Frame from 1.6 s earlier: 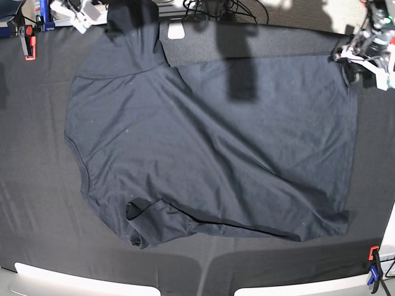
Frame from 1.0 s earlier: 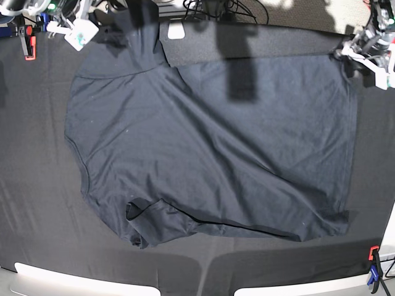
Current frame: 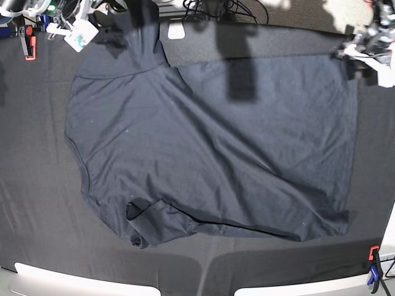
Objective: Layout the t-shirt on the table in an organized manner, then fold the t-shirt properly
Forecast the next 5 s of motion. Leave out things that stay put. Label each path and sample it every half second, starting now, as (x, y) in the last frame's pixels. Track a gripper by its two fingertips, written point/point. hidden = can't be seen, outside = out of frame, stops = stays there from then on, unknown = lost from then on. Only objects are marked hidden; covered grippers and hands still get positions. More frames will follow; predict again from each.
robot's left gripper: (363, 80)/(351, 82) (352, 74)/(343, 75) (371, 81)/(370, 81) (380, 83)/(379, 83) (386, 86)/(373, 87) stops
robot's right gripper: (122, 11)/(111, 22) (122, 10)/(111, 22) (122, 12)/(111, 24) (122, 20)/(111, 32) (144, 102)/(125, 124) (141, 183)/(125, 200) (131, 226)/(115, 234) (143, 223)/(142, 224) (180, 278)/(179, 278) (185, 291)/outside (125, 263)/(112, 269)

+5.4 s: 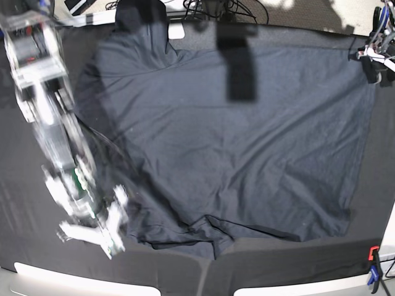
robot's left gripper: (387, 83)/(374, 84) outside/(385, 77) (369, 51)/(362, 39) (370, 66)/(362, 54) (372, 67)/(364, 56) (376, 80)/(368, 69) (375, 80)/(370, 73) (373, 76)/(372, 75) stops
robot's right gripper: (119, 226)/(106, 235) (126, 156)/(114, 170) (126, 150)/(115, 163) (124, 148)/(113, 161) (124, 148)/(112, 161) (124, 148)/(112, 161) (123, 147)/(111, 160) (126, 107)/(115, 122) (109, 71)/(100, 85) (91, 48)/(85, 64) (87, 43)/(83, 57)

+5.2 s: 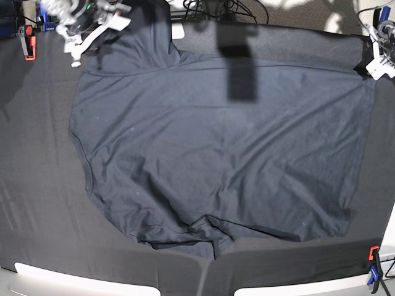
dark grey t-shirt: (214, 140) (214, 140) (214, 140) (214, 141) (214, 141) (214, 142) (213, 143) (212, 147) (217, 131) (215, 125) (214, 139)
robot's left gripper: (372, 77)/(372, 76) (372, 77)/(372, 76) (372, 77)/(372, 77) (372, 80)/(372, 79) (372, 80)/(372, 79) (373, 80)/(372, 79) (373, 81)/(372, 81) (375, 83)/(374, 82) (370, 52)/(369, 52) (380, 61)/(379, 60) (387, 101)/(387, 101)
robot's right gripper: (96, 40)/(95, 53) (95, 40)/(96, 53) (107, 43)/(108, 55) (128, 47)/(130, 59) (127, 56)/(128, 67) (123, 63)/(122, 71) (123, 67)/(123, 68) (112, 80)/(112, 80) (104, 38)/(104, 39) (90, 45)/(90, 46) (105, 89)/(105, 89)

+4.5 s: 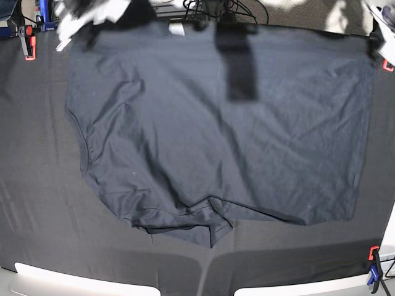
dark grey t-shirt: (215, 125) (214, 139) (213, 150) (215, 155) (215, 159) stops
robot's left gripper: (380, 61)/(379, 60) (387, 101)/(387, 101) (380, 114)/(379, 114) (382, 131)/(381, 131) (381, 128)/(381, 128) outside/(385, 127) (370, 124)/(357, 117) (367, 121)/(354, 114) stops
robot's right gripper: (90, 45)/(90, 46) (105, 89)/(105, 89) (104, 126)/(104, 127) (104, 133)/(103, 133) (105, 132)/(105, 132) (106, 144)/(98, 153) (107, 110)/(99, 120) (89, 71)/(83, 82) (103, 69)/(100, 80) (117, 78)/(116, 88) (116, 99)/(116, 99)

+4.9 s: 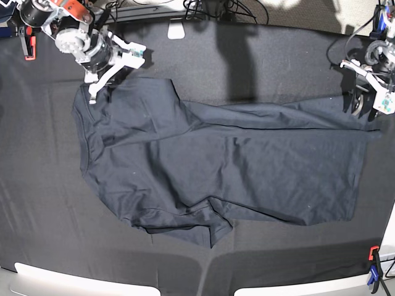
robot's right gripper: (117, 88)/(117, 89) (124, 144)/(124, 144) (141, 209)/(141, 210) (151, 219)/(151, 220) (144, 191)/(144, 192) (178, 134)/(178, 134) (206, 132)/(206, 133) (211, 112)/(206, 119) (209, 134)/(203, 141) (202, 176)/(196, 181) (230, 176)/(224, 181)

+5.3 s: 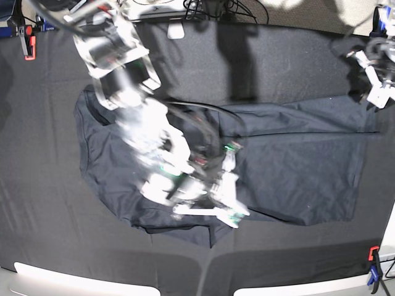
dark grey t-shirt: (219, 163) (219, 163) (219, 163) (219, 163) (219, 163) (219, 163) (219, 163) (219, 161) (217, 153) (216, 140) (215, 119)
robot's left gripper: (374, 111)/(362, 103) (375, 96)/(365, 84) (366, 105)/(358, 94) (375, 107)/(367, 96) (362, 93)/(362, 93) (362, 93)/(361, 93) (363, 93)/(363, 93) (363, 93)/(363, 93) (363, 93)/(363, 93) (375, 70)/(375, 69) (379, 59)/(379, 58)
robot's right gripper: (231, 187)/(225, 193) (203, 142)/(197, 150) (174, 106)/(168, 114) (140, 102)/(132, 109) (124, 76)/(118, 84) (124, 83)/(114, 98) (132, 90)/(125, 105) (104, 95)/(98, 110) (96, 112)/(96, 112) (73, 81)/(73, 82) (66, 60)/(66, 61)

